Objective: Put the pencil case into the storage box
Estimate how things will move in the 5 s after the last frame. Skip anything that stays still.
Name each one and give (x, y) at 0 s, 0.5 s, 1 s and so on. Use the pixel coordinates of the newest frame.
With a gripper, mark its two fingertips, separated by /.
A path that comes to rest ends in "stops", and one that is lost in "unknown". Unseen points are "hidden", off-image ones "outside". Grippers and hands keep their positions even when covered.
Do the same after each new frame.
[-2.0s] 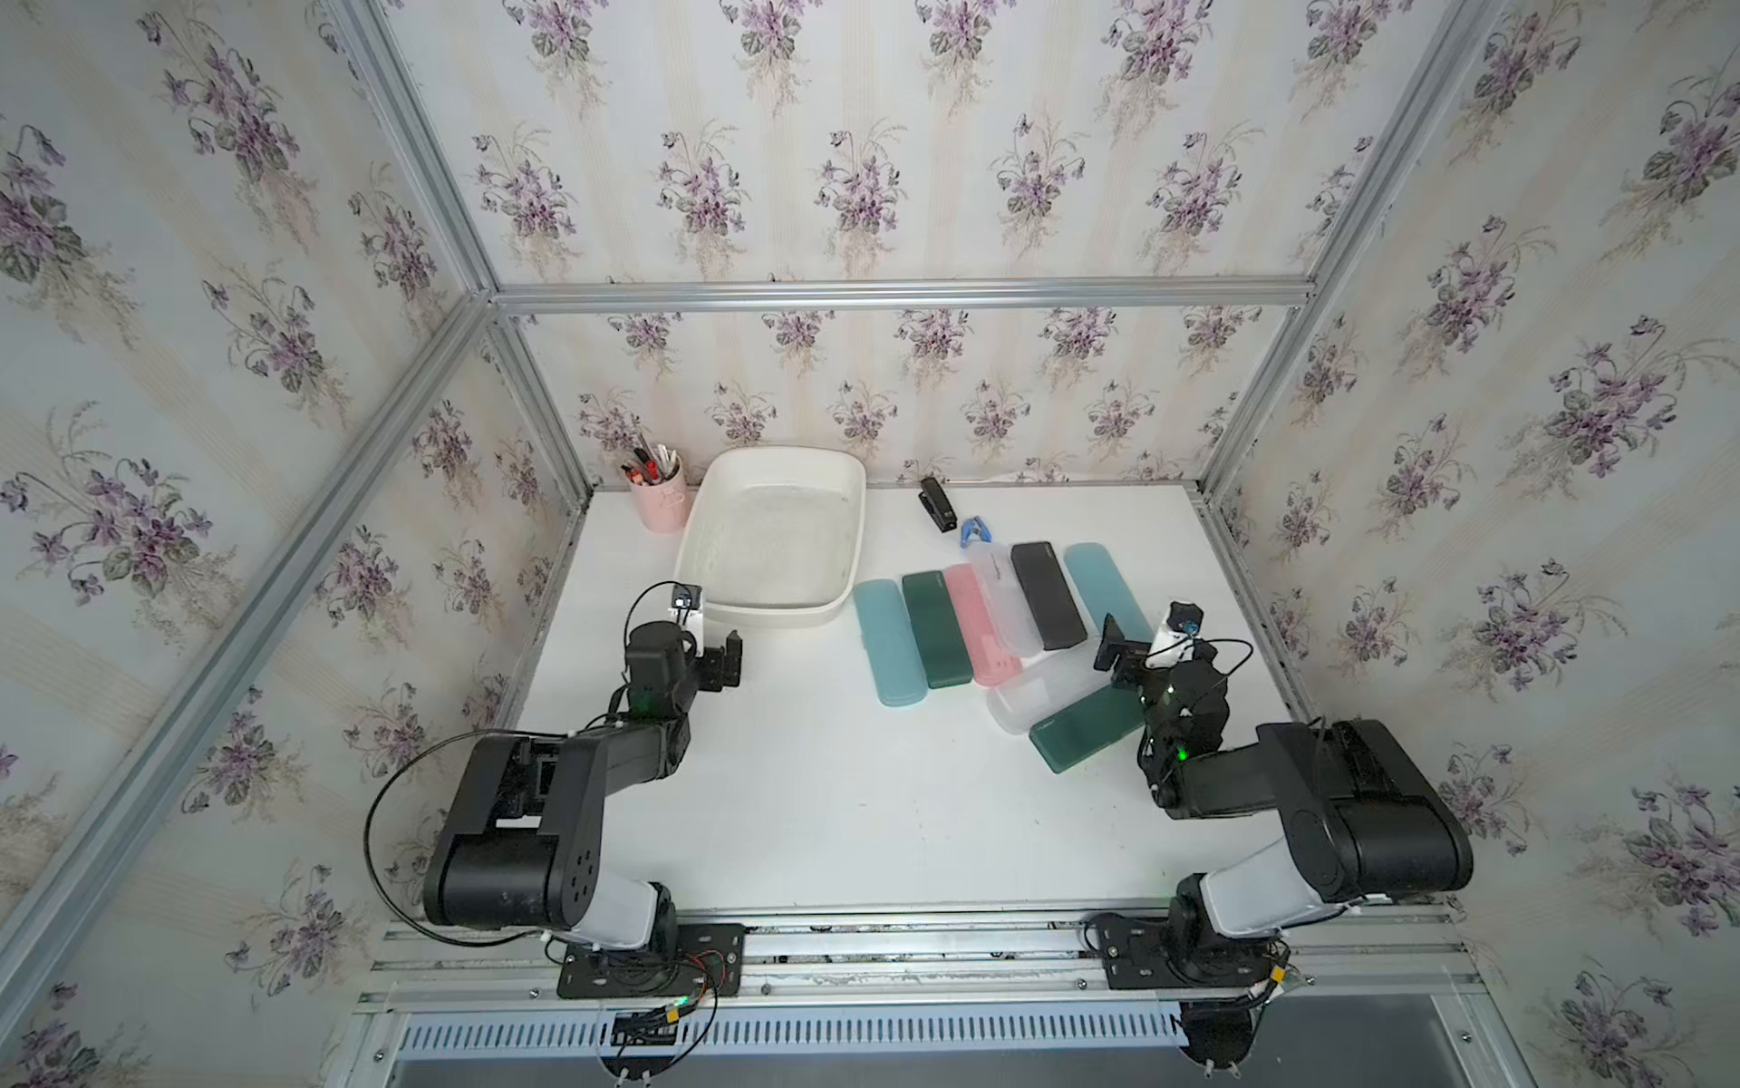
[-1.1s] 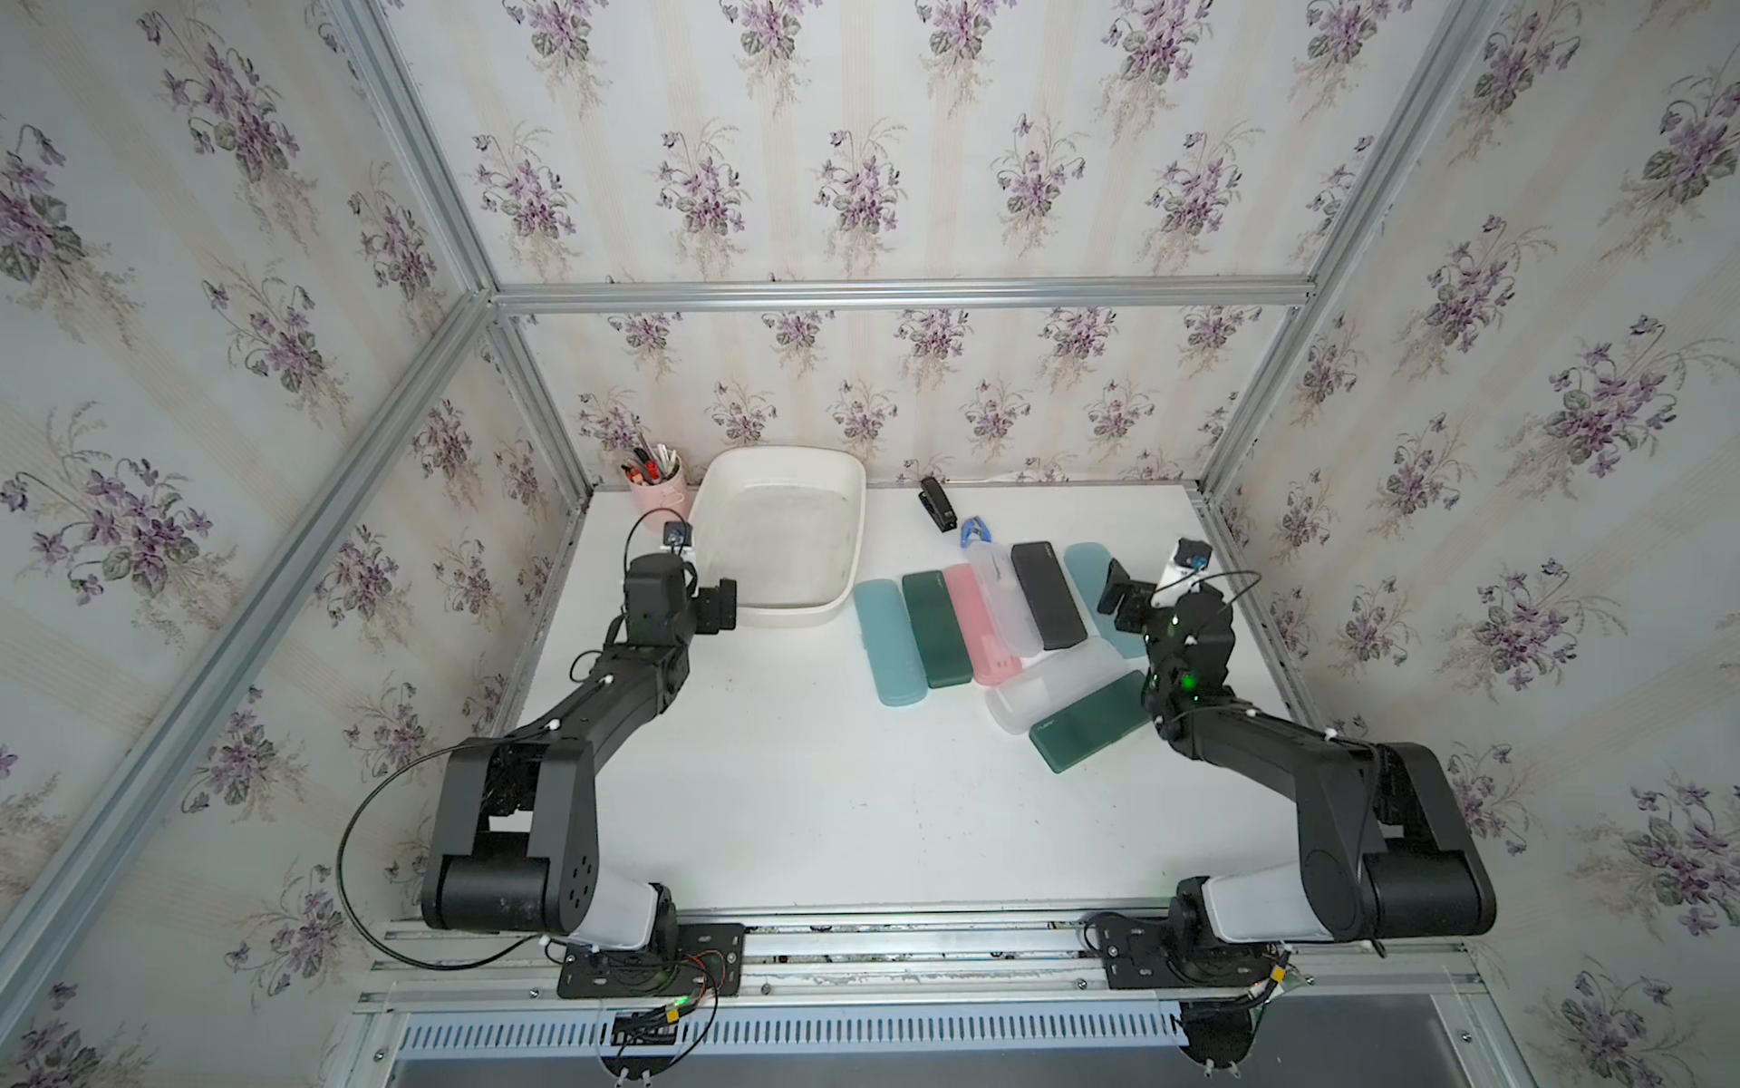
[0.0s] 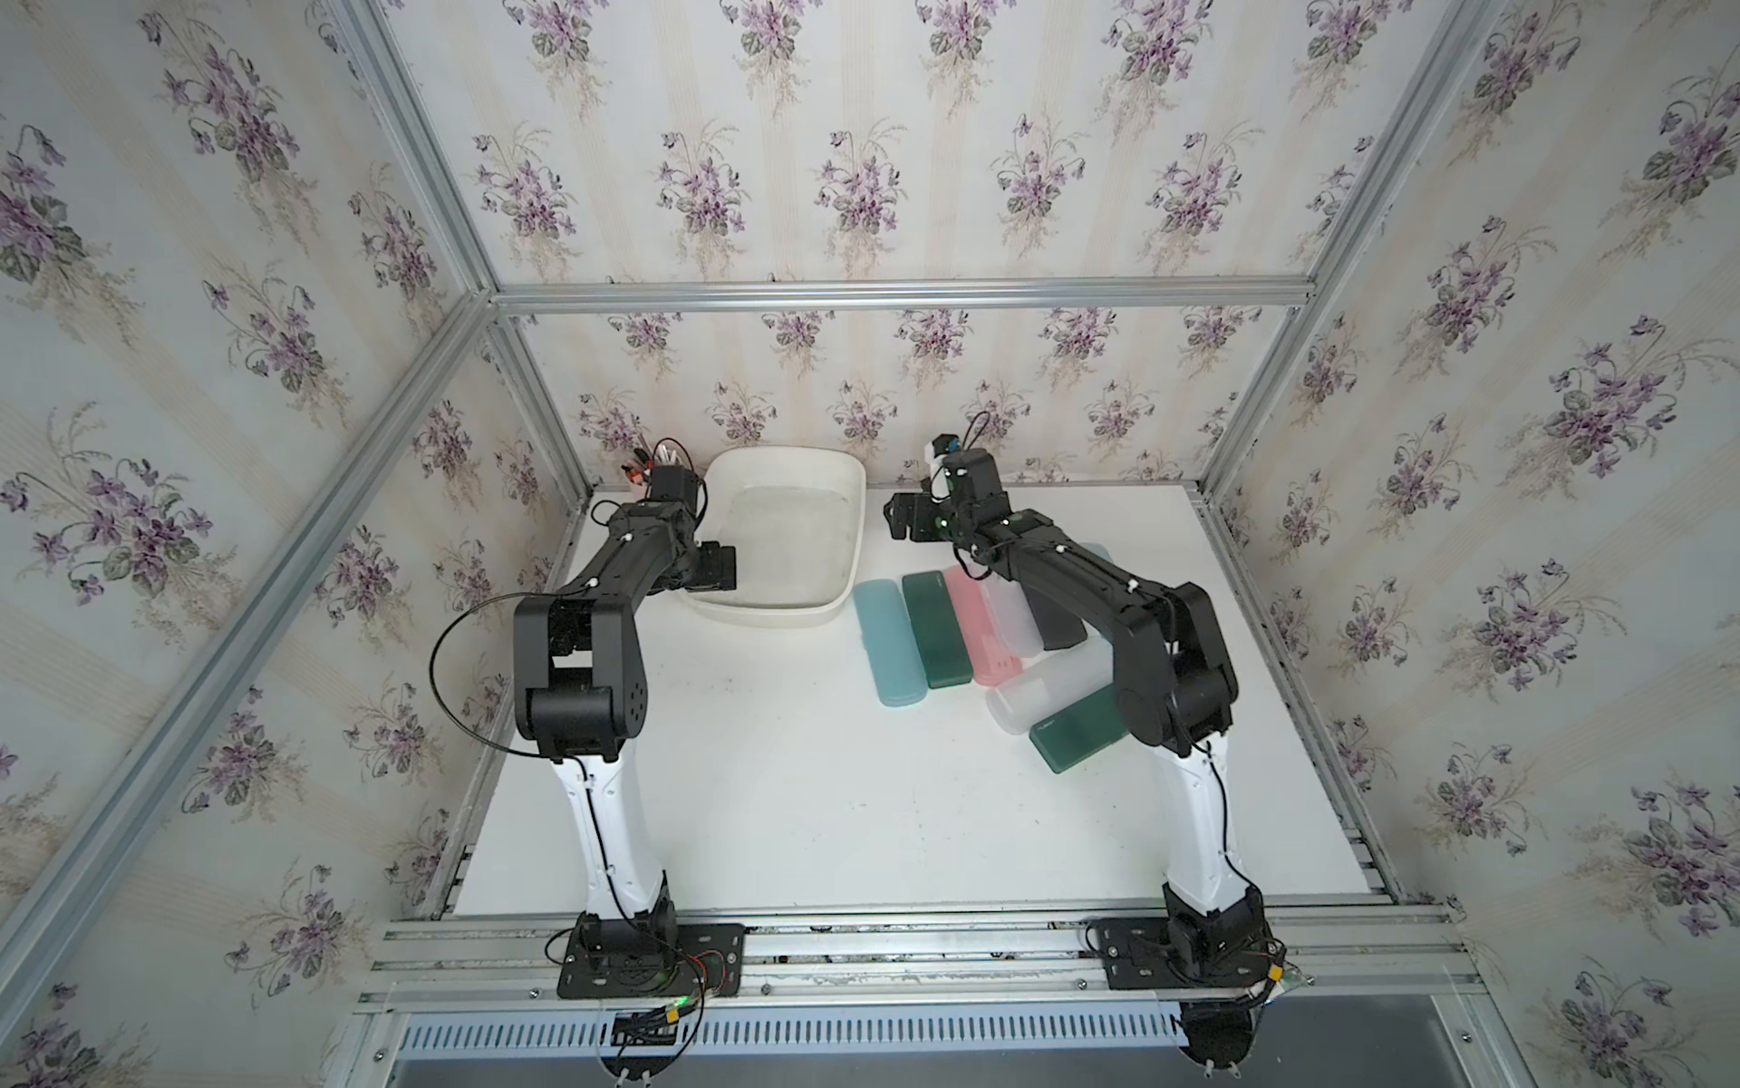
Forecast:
white storage box: (775, 536) (775, 538) (771, 556) (768, 583) (780, 608) (791, 615) (788, 615) (783, 619) (783, 630) (777, 652) (771, 642)
light blue pencil case: (889, 642) (889, 642) (892, 642) (892, 642) (902, 638) (924, 634) stops
robot's left gripper: (665, 584)/(726, 581) (684, 600)/(729, 594) (683, 639)/(730, 632) (680, 685)/(749, 677) (657, 651)/(731, 649) (710, 508)/(763, 541) (722, 503)/(757, 543) (719, 524)/(753, 556) (704, 551)/(738, 568) (669, 601)/(714, 610) (656, 624)/(704, 632)
robot's right gripper: (886, 508)/(936, 508) (837, 533)/(872, 533) (839, 579)/(854, 578) (843, 617)/(857, 615) (867, 604)/(880, 600) (875, 585)/(930, 570) (866, 607)/(922, 623) (853, 621)/(906, 641) (855, 628)/(907, 647) (860, 632)/(890, 637) (848, 573)/(871, 570)

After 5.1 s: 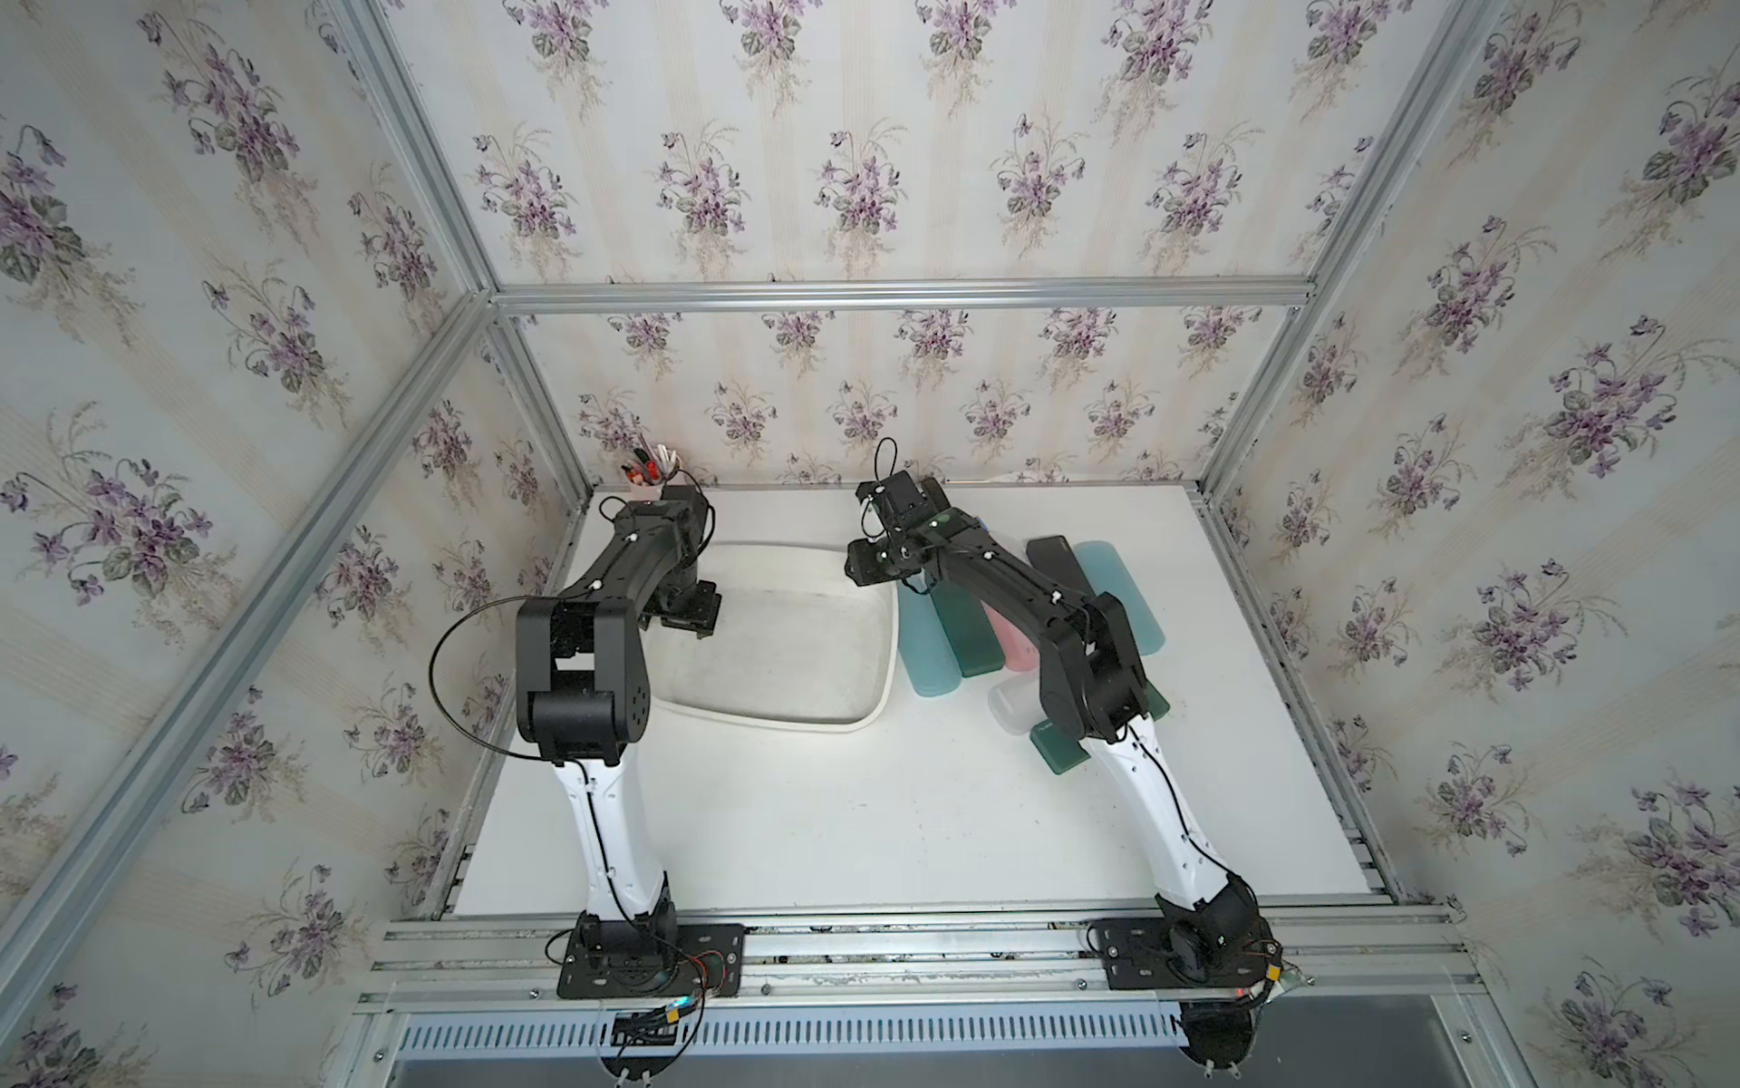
white storage box: (769, 636) (772, 636) (772, 636) (753, 636) (744, 636) (743, 636) (754, 633) (797, 631) (811, 633) stops
light blue pencil case: (924, 634) (924, 634) (924, 634) (920, 634) (916, 634) (919, 636) (933, 641) (952, 634) (972, 619) (930, 595) (900, 604)
robot's left gripper: (653, 627)/(703, 635) (633, 623)/(701, 628) (631, 629)/(701, 630) (638, 636)/(707, 636) (632, 637)/(701, 636) (594, 634)/(662, 625) (633, 648)/(690, 641) (674, 655)/(731, 650) (690, 667)/(748, 665) (686, 652)/(749, 649) (683, 653)/(747, 652)
robot's right gripper: (844, 570)/(868, 566) (870, 547)/(925, 536) (931, 641)/(984, 631) (882, 645)/(935, 628) (891, 655)/(944, 637) (902, 647)/(942, 634) (916, 659)/(959, 647) (928, 648)/(973, 637) (951, 622)/(999, 614) (909, 592)/(957, 584) (879, 624)/(925, 616)

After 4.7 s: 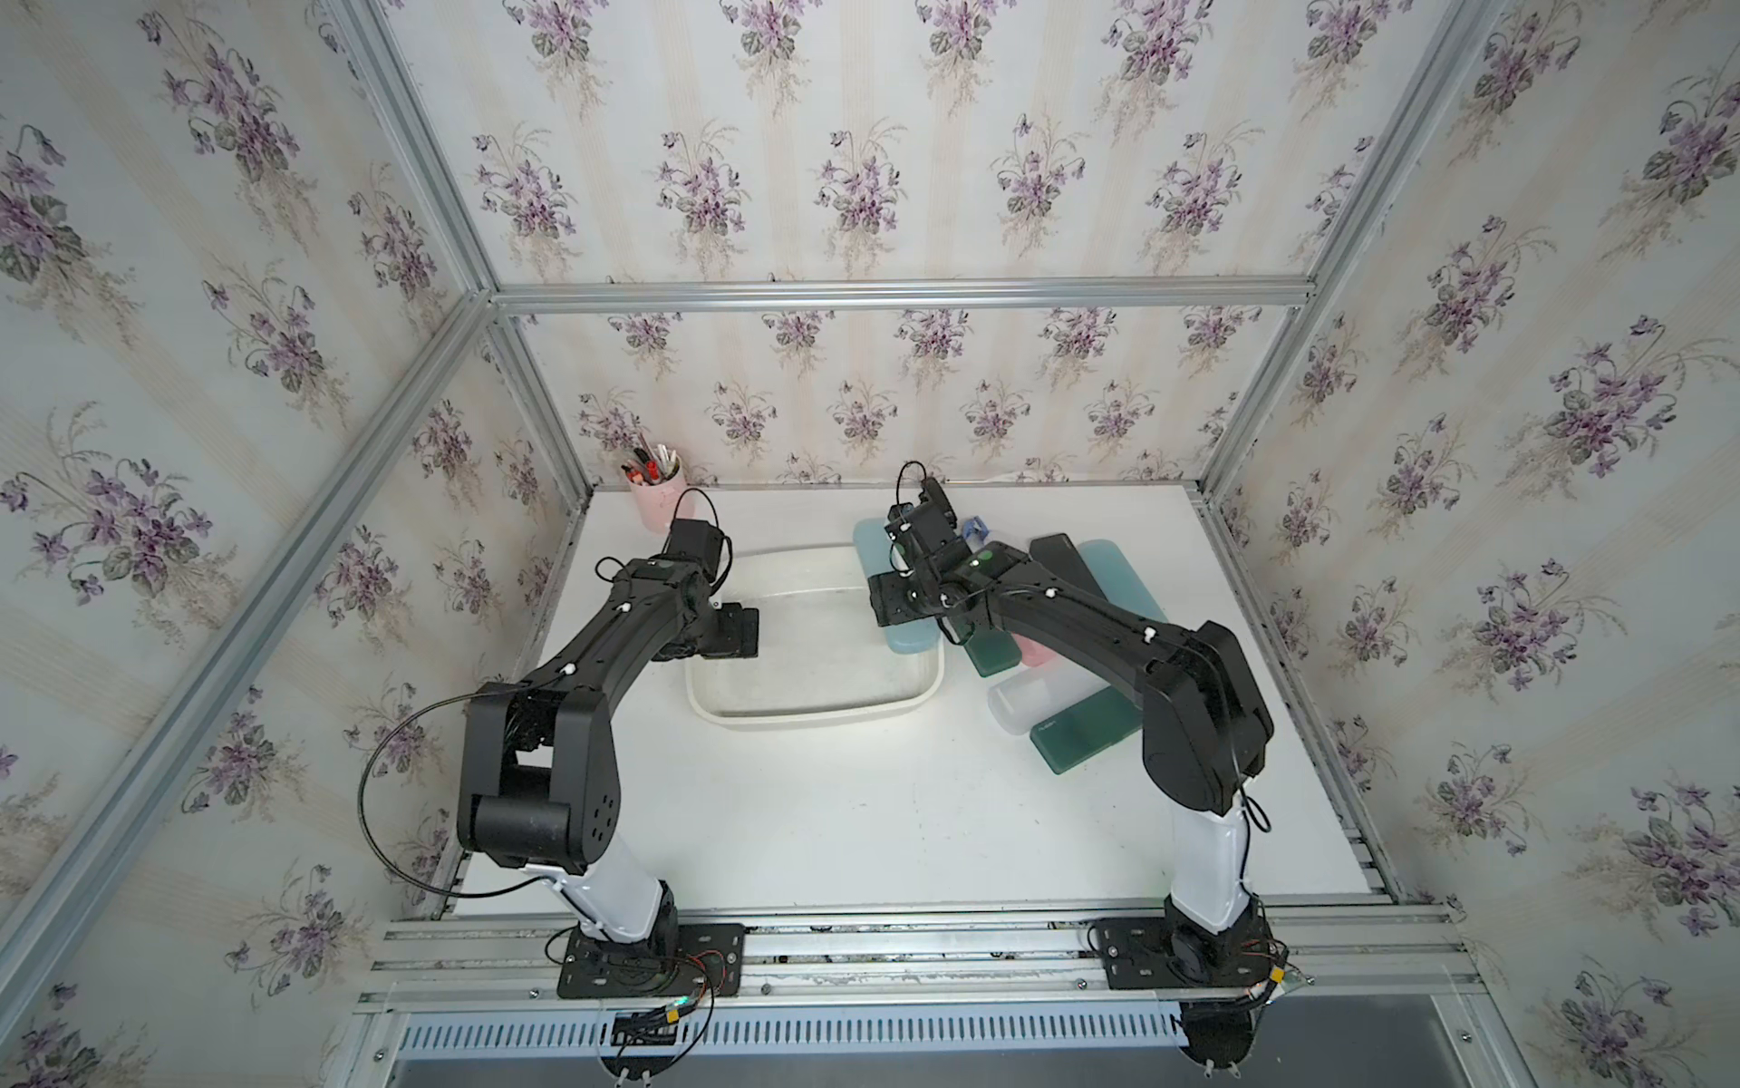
light blue pencil case: (897, 585) (903, 617) (877, 632) (851, 647) (843, 650) stops
dark green pencil case: (979, 617) (979, 617) (976, 617) (974, 617) (972, 612) (969, 607) (965, 609) (978, 601) (929, 597) (865, 596) (812, 611)
robot's left gripper: (685, 649)/(750, 646) (683, 656)/(748, 655) (680, 662)/(744, 661) (642, 668)/(707, 665) (628, 665)/(695, 660) (634, 665)/(701, 660) (625, 670)/(693, 665) (630, 666)/(698, 660) (640, 668)/(707, 661) stops
robot's right gripper: (876, 599)/(923, 589) (878, 629)/(928, 621) (892, 605)/(955, 596) (962, 618)/(1020, 607) (954, 623)/(1008, 606) (950, 615)/(995, 601) (948, 630)/(996, 616) (961, 626)/(1002, 617) (894, 592)/(938, 585) (840, 610)/(883, 605) (781, 621)/(823, 619)

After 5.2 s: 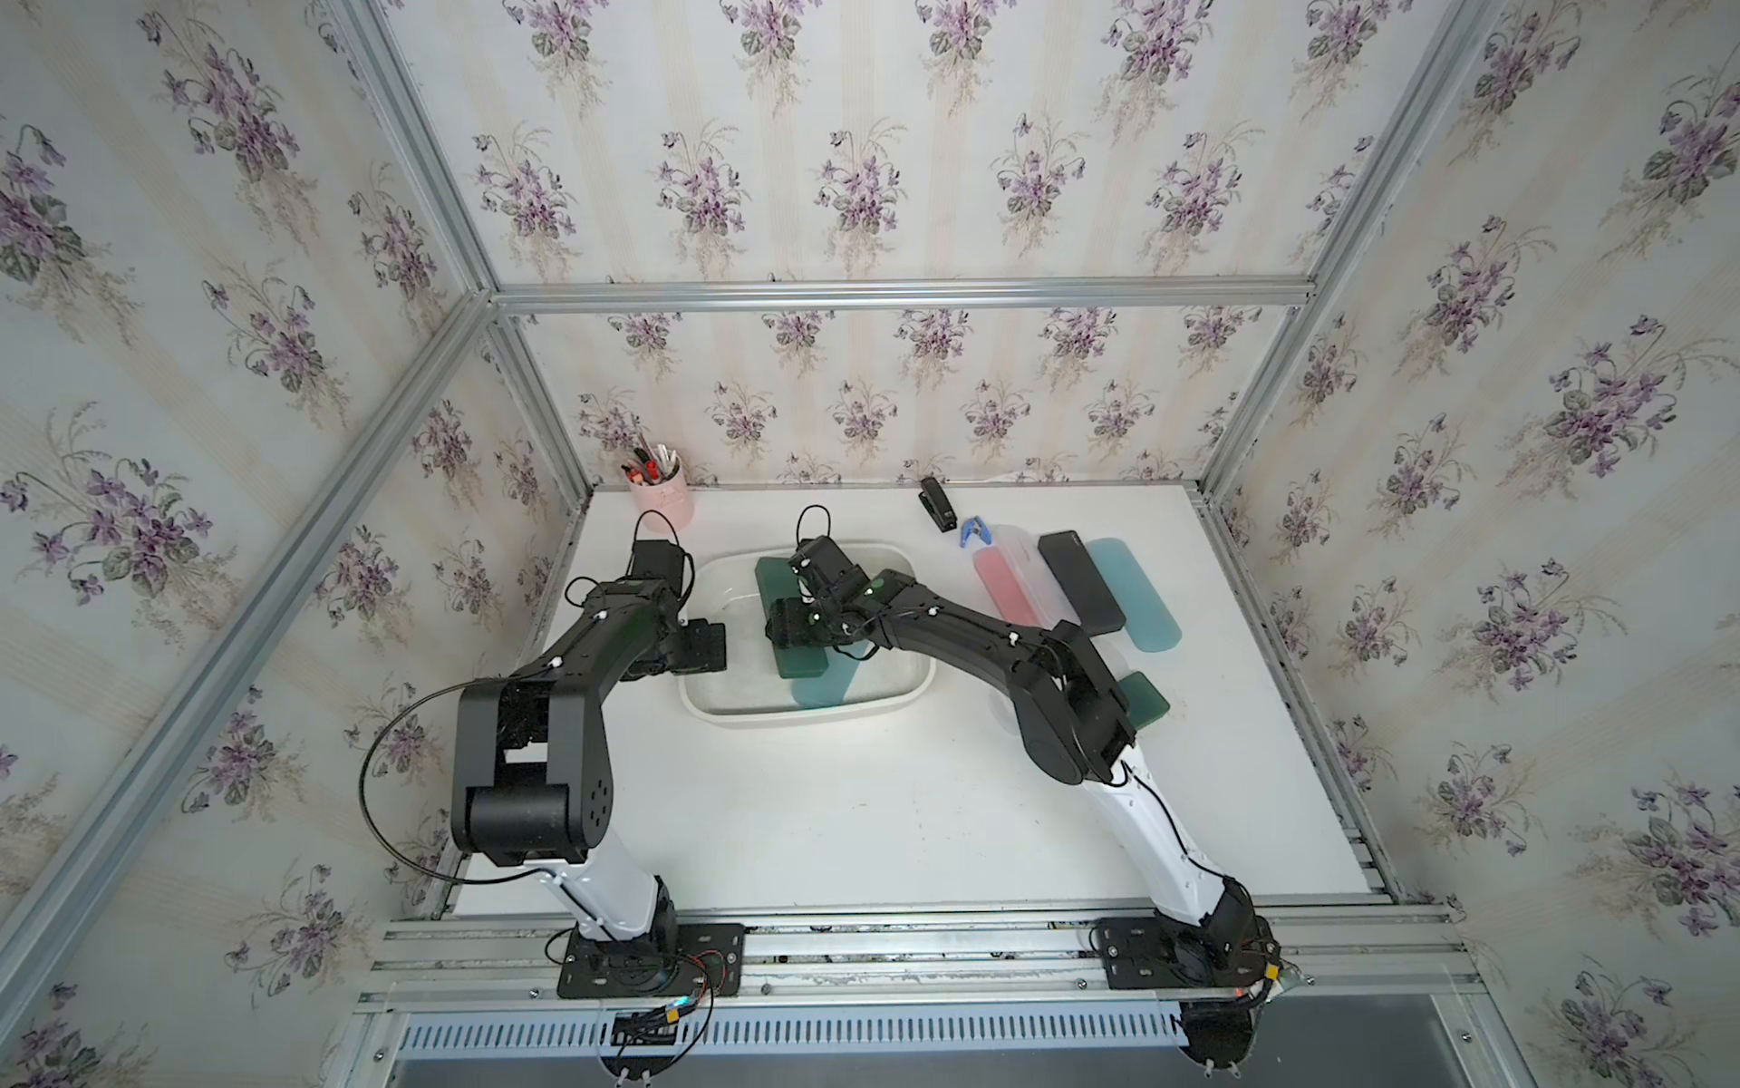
light blue pencil case: (835, 647) (835, 647) (865, 642) (865, 642) (867, 641) (875, 639) (889, 636) stops
dark green pencil case: (791, 617) (780, 623) (794, 653) (796, 652) (806, 649) (825, 647) (843, 645) stops
robot's left gripper: (651, 668)/(716, 661) (652, 668)/(718, 661) (655, 670)/(720, 663) (642, 652)/(711, 641) (575, 675)/(644, 641) (572, 683)/(641, 649) (573, 685)/(642, 653) (609, 666)/(680, 642) (638, 658)/(708, 642) stops
robot's right gripper: (770, 629)/(811, 627) (761, 634)/(801, 634) (766, 641)/(823, 638) (760, 626)/(812, 612) (728, 663)/(773, 639) (719, 665)/(767, 640) (758, 635)/(814, 617) (954, 607)/(1017, 604) (992, 617)/(1052, 610) (988, 618)/(1045, 610) (979, 617)/(1024, 611)

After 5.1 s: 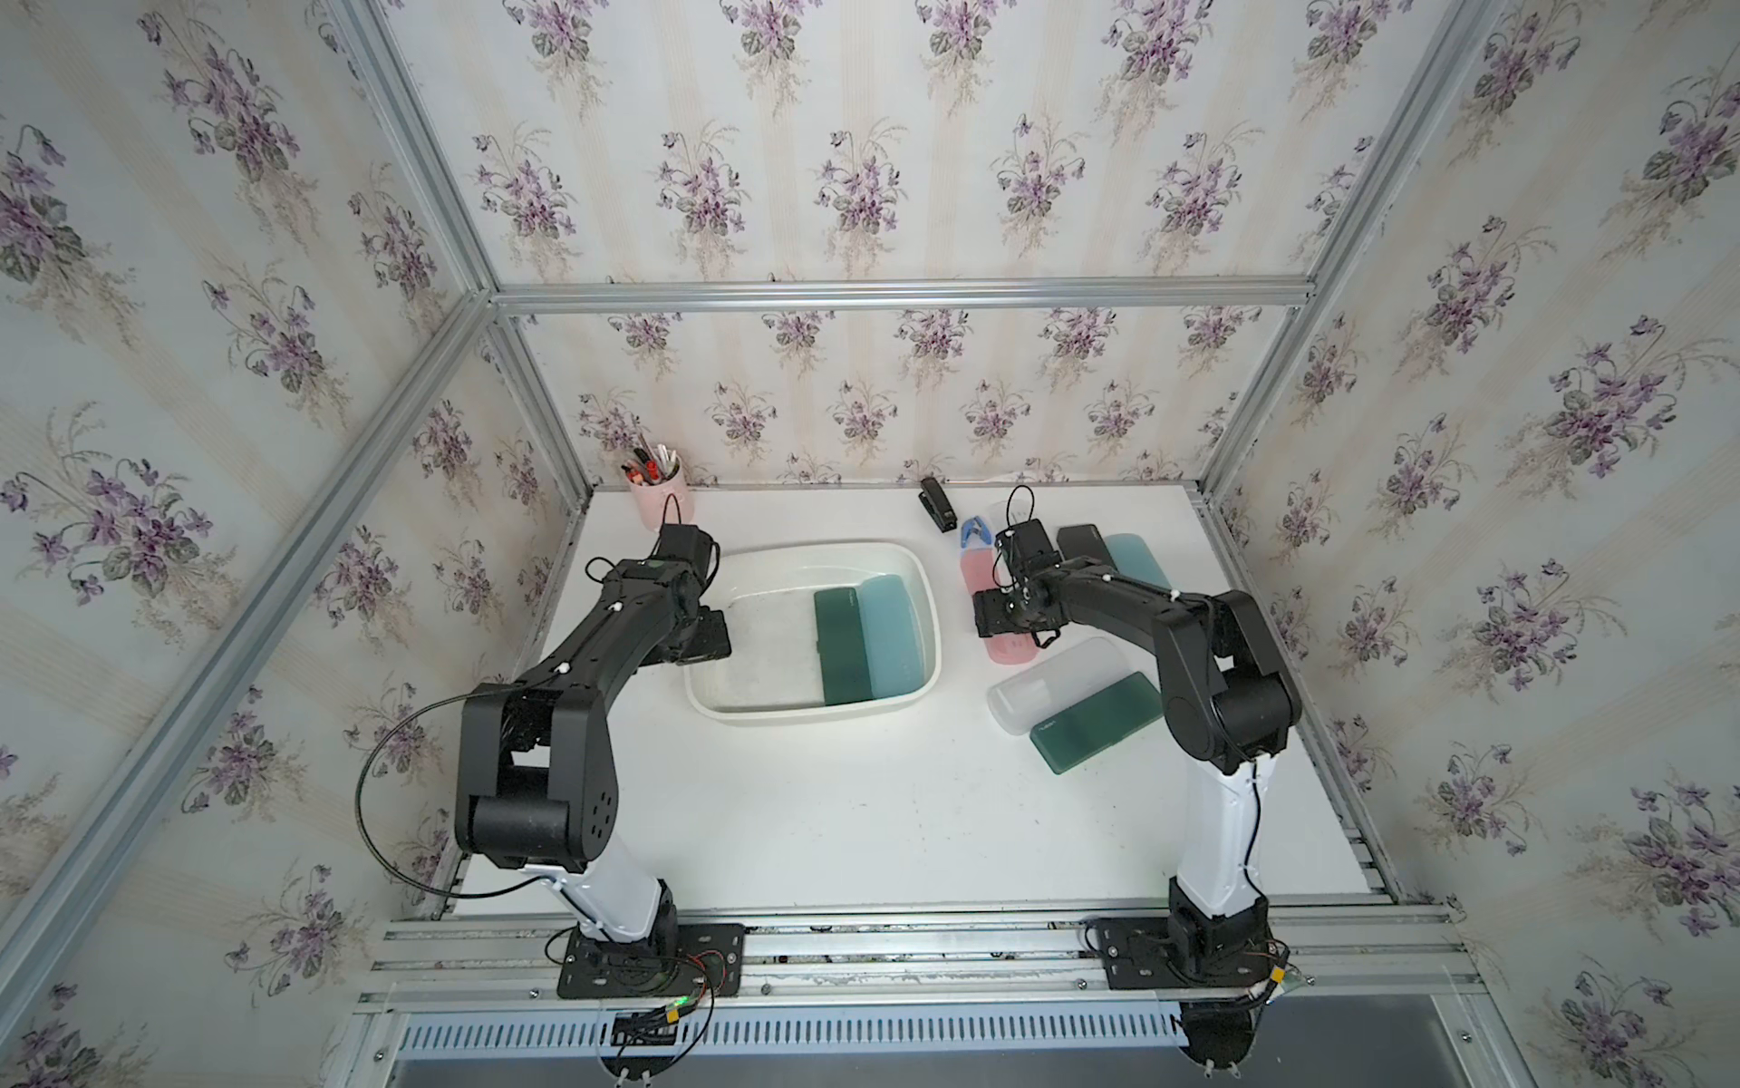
pink pencil case: (998, 607) (962, 571) (808, 604) (788, 633) (774, 650) stops
translucent white pencil case: (1033, 555) (1033, 555) (1033, 555) (1033, 555) (1033, 555) (1033, 555) (1033, 560) (1031, 569) (1033, 582) (1042, 599) (1044, 595)
robot's right gripper: (979, 620)/(1023, 616) (940, 590)/(987, 588) (786, 620)/(834, 614) (775, 637)/(825, 637) (787, 624)/(850, 622) (998, 606)/(1060, 602) (1026, 564)/(1082, 555) (1007, 568)/(1055, 559) (1022, 626)/(1068, 622) (1018, 611)/(1075, 610) (1021, 601)/(1062, 601)

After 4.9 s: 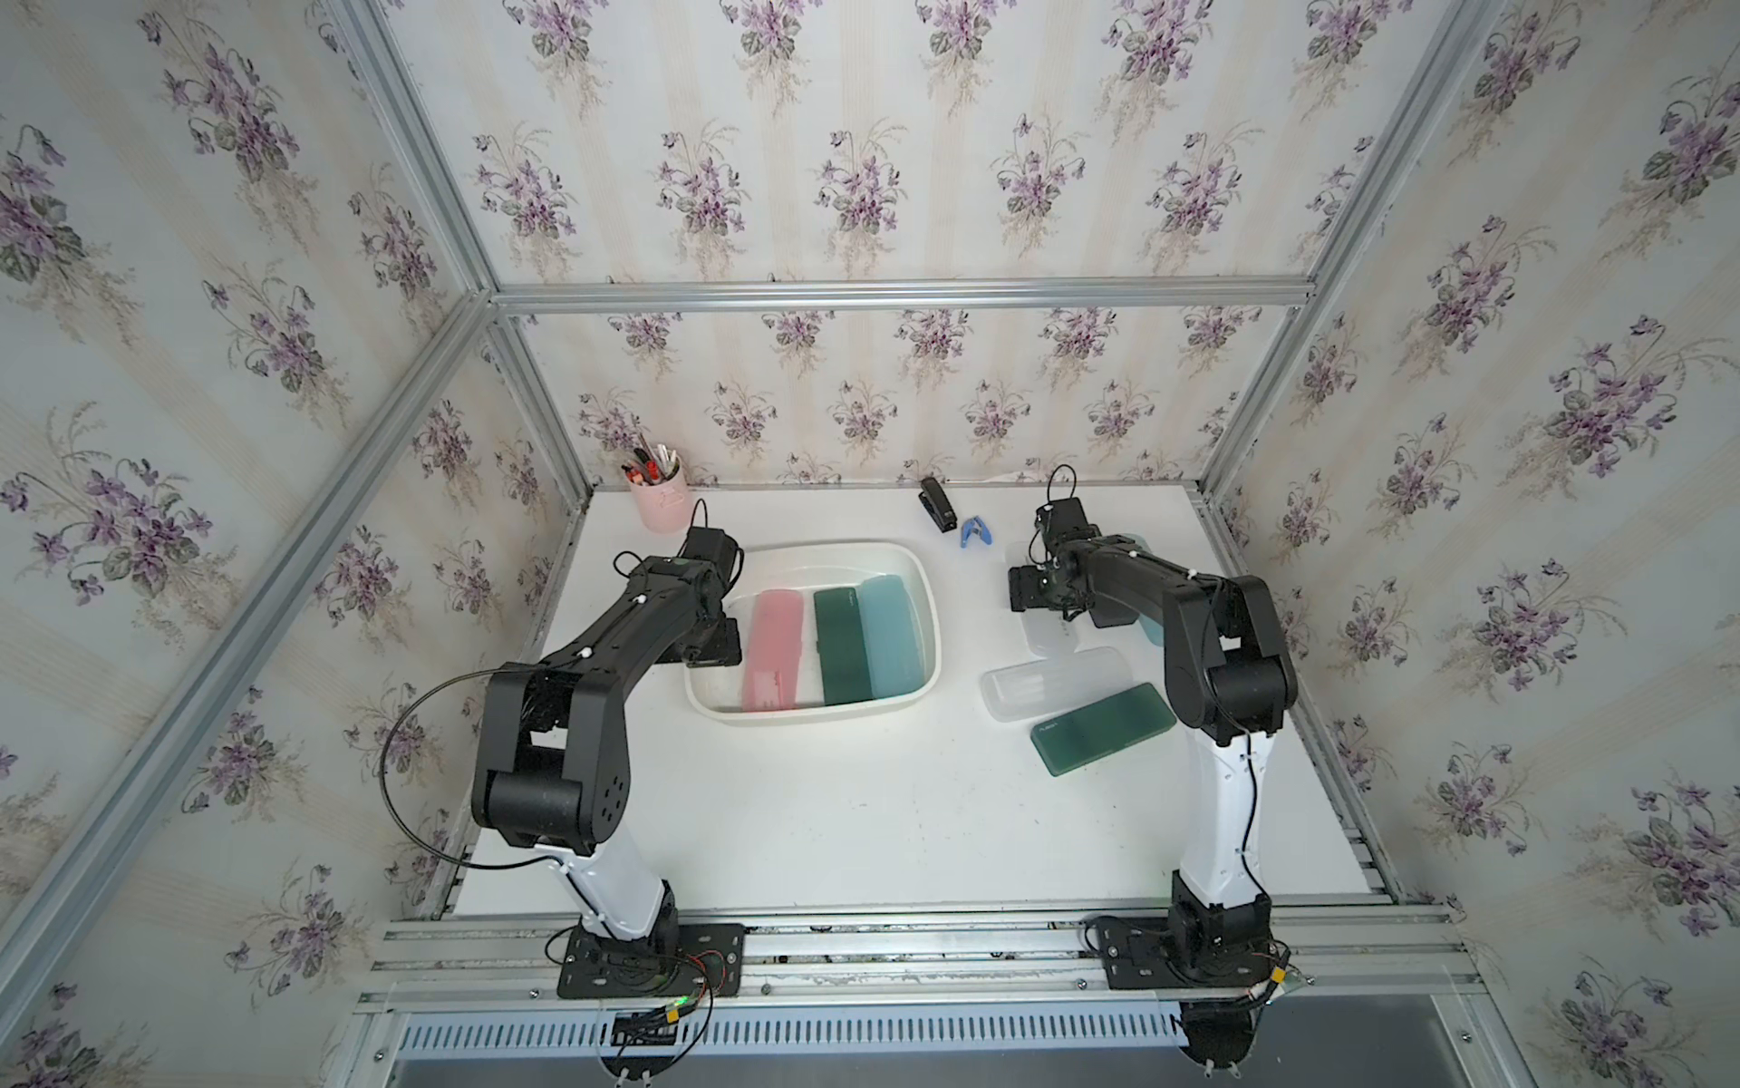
translucent white pencil case: (1044, 601) (1044, 579) (881, 596) (778, 604) (745, 631) (726, 645) stops
robot's left gripper: (645, 662)/(714, 658) (646, 659)/(714, 654) (624, 646)/(694, 631) (604, 669)/(675, 648) (607, 667)/(678, 646) (608, 667)/(679, 646) (611, 666)/(681, 646) (635, 642)/(708, 629) (707, 642)/(768, 638) (701, 641)/(762, 646) (638, 645)/(709, 639)
robot's right gripper: (1017, 601)/(1064, 600) (1019, 579)/(1065, 581) (849, 586)/(896, 584) (748, 601)/(793, 605) (716, 618)/(757, 626) (701, 613)/(751, 624) (752, 607)/(805, 617) (772, 592)/(830, 593) (870, 607)/(928, 610) (872, 610)/(925, 610) (760, 602)/(806, 590)

